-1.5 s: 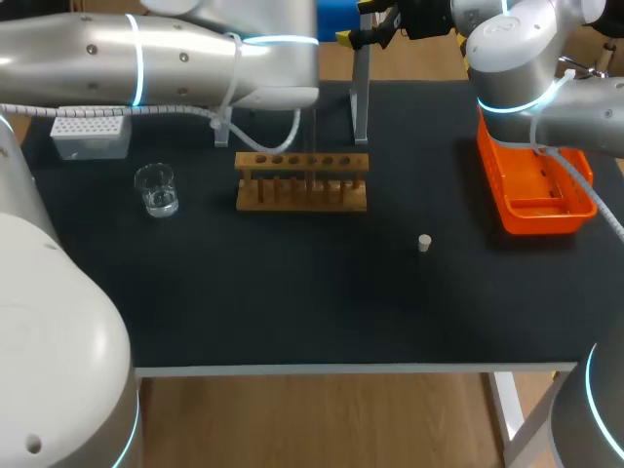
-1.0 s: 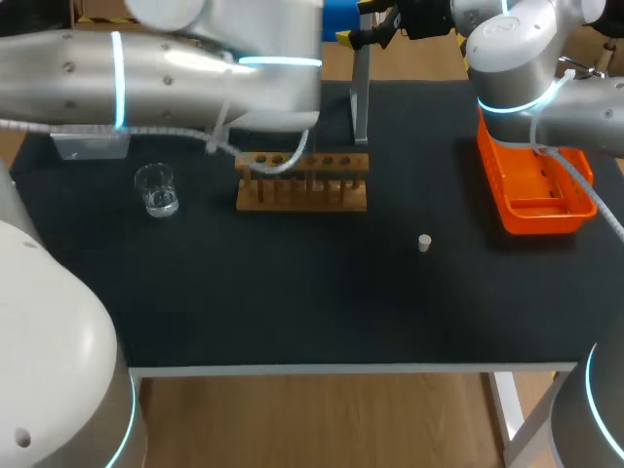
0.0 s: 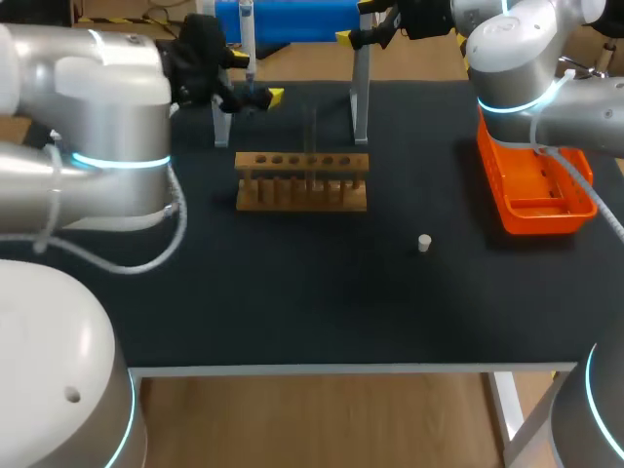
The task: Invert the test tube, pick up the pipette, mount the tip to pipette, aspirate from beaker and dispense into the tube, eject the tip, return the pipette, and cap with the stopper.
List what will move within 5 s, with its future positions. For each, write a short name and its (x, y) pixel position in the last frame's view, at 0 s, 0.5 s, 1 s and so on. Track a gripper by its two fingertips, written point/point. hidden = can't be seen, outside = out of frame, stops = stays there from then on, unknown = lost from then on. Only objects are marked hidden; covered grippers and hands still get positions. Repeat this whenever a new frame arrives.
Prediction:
robot's left gripper: (251, 62)/(280, 91) (258, 78)/(277, 109) (280, 87)/(291, 119) (304, 103)/(310, 133) (309, 109)/(319, 139) (315, 117)/(324, 147) stops
robot's right gripper: (335, 37)/(354, 10) (335, 37)/(354, 10) (335, 37)/(354, 10) (335, 37)/(354, 10) (335, 37)/(354, 10) (335, 37)/(354, 10) (335, 37)/(354, 10) (335, 37)/(354, 10) (379, 74)/(398, 46) (435, 165)/(454, 136) (460, 202)/(473, 170)

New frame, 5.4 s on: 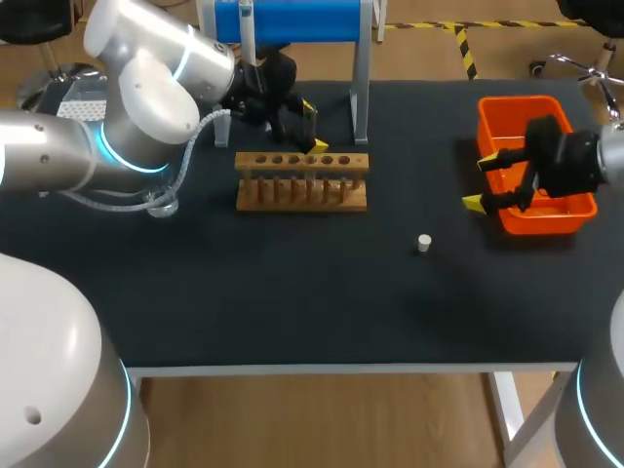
robot's right gripper: (462, 202)/(475, 170) (450, 235)/(462, 201) (434, 250)/(448, 217) (418, 252)/(434, 220) (412, 248)/(426, 225) (411, 245)/(423, 228) (413, 247)/(424, 232) (413, 249)/(424, 234) stops

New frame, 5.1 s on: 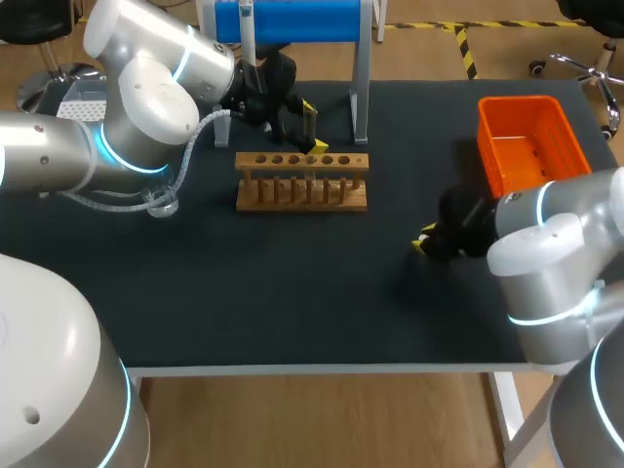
small white stopper: (424, 243) (423, 242) (419, 206) (430, 166) (432, 136) (400, 111) (360, 85) hidden hidden hidden hidden
robot's right gripper: (413, 246)/(421, 236) (415, 245)/(419, 239) (410, 210)/(414, 204) (415, 149)/(418, 142) (429, 145)/(431, 138) (390, 111)/(391, 103) (330, 88)/(331, 81) (311, 88)/(312, 82) stops

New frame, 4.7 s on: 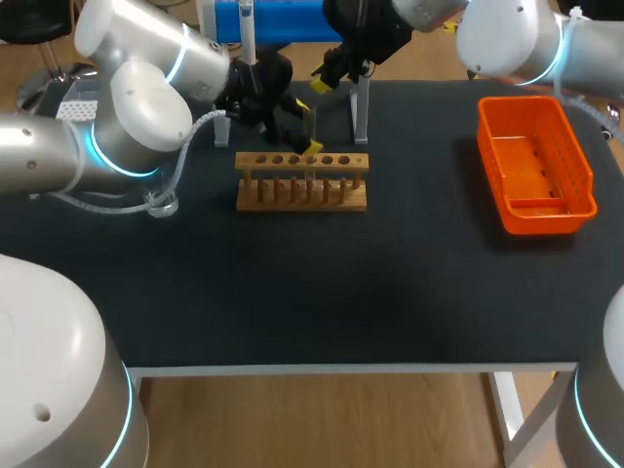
robot's right gripper: (311, 88)/(312, 81) (311, 88)/(312, 81) (305, 91)/(307, 84) (301, 100)/(303, 94) (301, 105)/(303, 98) stops

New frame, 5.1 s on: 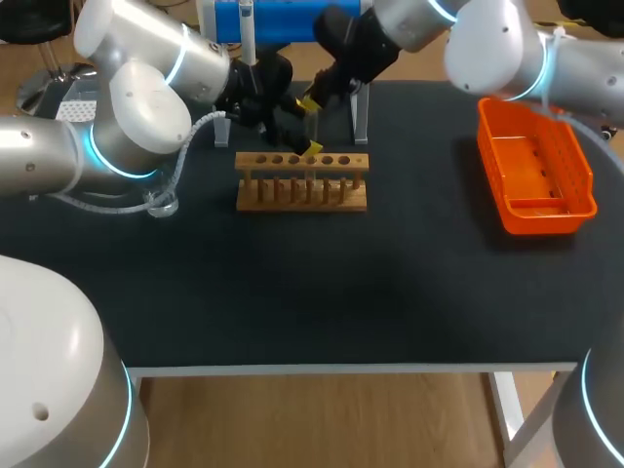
robot's right gripper: (302, 107)/(303, 101) (301, 111)/(302, 105) (297, 112)/(304, 92) (299, 110)/(309, 82) (306, 95)/(308, 89) (309, 87)/(309, 87) (308, 79)/(308, 79) (301, 86)/(301, 86) (301, 92)/(301, 92) (300, 99)/(300, 99) (298, 93)/(298, 93)

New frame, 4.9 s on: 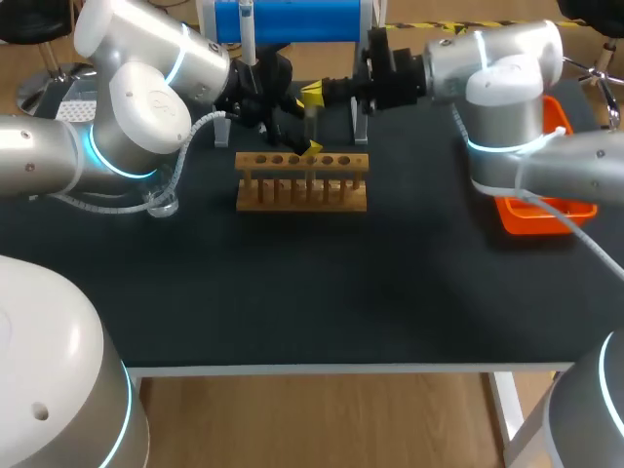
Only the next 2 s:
robot's right gripper: (298, 96)/(298, 96) (308, 83)/(308, 83) (326, 92)/(327, 77) (348, 102)/(346, 63) (357, 94)/(363, 58)

